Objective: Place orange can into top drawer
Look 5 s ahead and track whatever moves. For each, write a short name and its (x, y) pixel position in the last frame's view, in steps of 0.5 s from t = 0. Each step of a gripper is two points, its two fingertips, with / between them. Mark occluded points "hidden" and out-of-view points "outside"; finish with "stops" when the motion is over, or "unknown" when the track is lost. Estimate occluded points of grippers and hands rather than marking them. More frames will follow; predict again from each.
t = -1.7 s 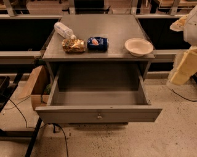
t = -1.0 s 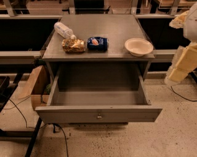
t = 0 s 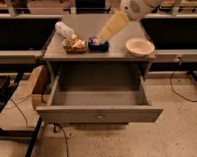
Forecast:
robot gripper: (100, 40)/(115, 13) (98, 39)/(115, 13) (95, 40)/(113, 14) (77, 36)/(94, 16) (66, 35)/(82, 17) (62, 35)/(75, 17) (60, 37)/(71, 18) (60, 43)/(67, 22) (63, 49)/(69, 28) (65, 53)/(71, 31) (64, 53)/(70, 32)

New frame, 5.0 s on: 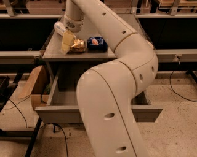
orange can: (74, 46) (74, 46) (74, 46) (73, 47) (73, 47) (76, 44) (84, 45) (94, 53) (97, 68) (95, 80) (92, 86)
robot gripper: (64, 53)/(70, 32) (63, 55)/(71, 35) (65, 56)/(72, 38) (67, 56)/(73, 40) (70, 56)/(74, 43) (73, 52)/(77, 39) (83, 54)/(86, 40) (92, 63)/(96, 48) (94, 77)/(99, 63) (93, 88)/(97, 76) (90, 94)/(95, 82)

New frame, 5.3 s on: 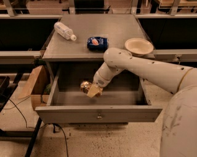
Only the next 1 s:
orange can: (91, 89) (92, 91) (95, 96)
robot gripper: (89, 97)/(94, 85) (89, 98)/(94, 85) (87, 102)/(95, 82)

